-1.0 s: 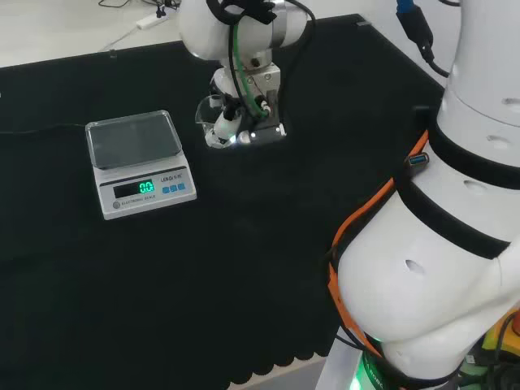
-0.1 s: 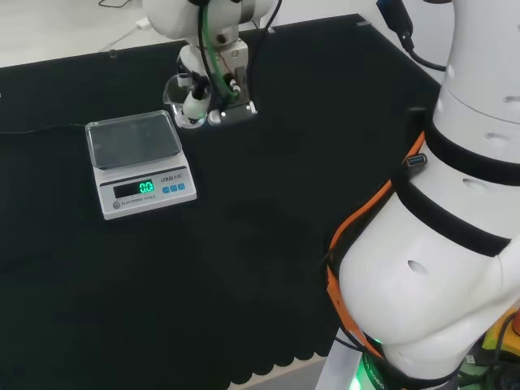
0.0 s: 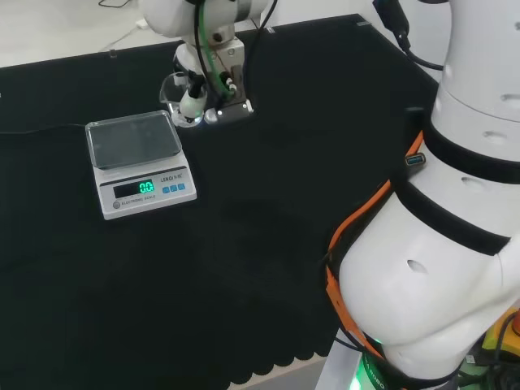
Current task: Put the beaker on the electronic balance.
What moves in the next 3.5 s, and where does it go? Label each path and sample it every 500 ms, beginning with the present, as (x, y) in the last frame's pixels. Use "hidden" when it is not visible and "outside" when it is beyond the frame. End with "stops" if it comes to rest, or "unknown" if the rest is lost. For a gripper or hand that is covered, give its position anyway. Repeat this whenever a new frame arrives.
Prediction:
clear glass beaker: (182, 99) (165, 98) (147, 100) (140, 114) (135, 126) (133, 129) stops
robot's hand: (191, 104) (174, 102) (156, 103) (146, 117) (142, 127) (142, 132) (142, 140) (141, 133)

